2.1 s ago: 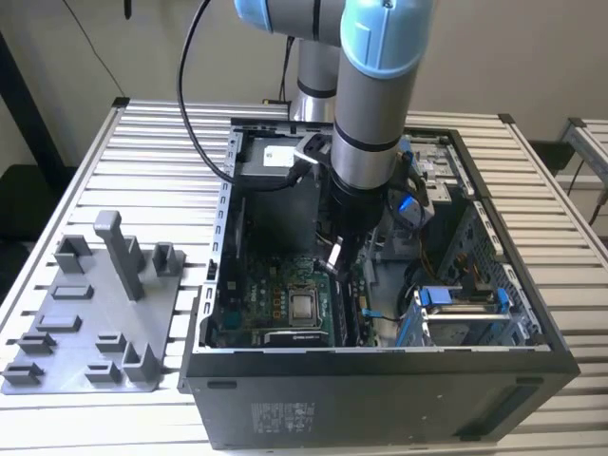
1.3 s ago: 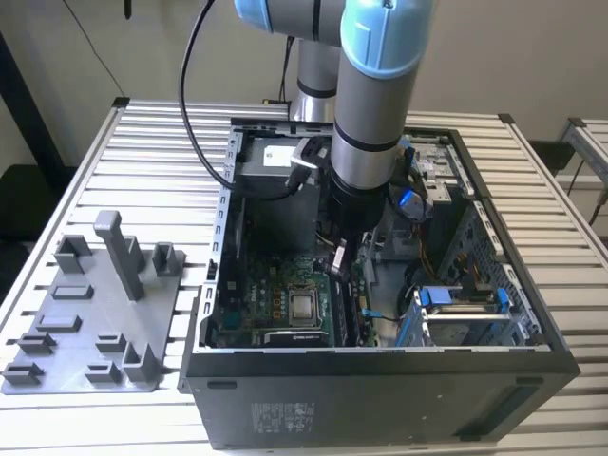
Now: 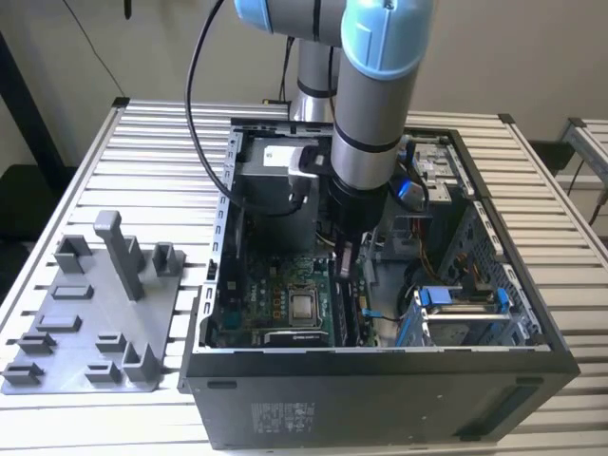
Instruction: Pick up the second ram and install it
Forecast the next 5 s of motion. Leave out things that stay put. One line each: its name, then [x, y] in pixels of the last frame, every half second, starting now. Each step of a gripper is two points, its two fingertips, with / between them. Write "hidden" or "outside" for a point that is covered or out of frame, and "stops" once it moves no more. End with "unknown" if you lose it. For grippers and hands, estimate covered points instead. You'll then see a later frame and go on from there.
gripper: [354, 282]/[354, 282] [353, 282]/[353, 282] [353, 282]/[353, 282] [354, 283]/[354, 283] [354, 288]/[354, 289] [355, 291]/[355, 292] [355, 293]/[355, 293] [355, 295]/[355, 295] [354, 299]/[354, 299] [355, 294]/[355, 295] [357, 285]/[357, 285]

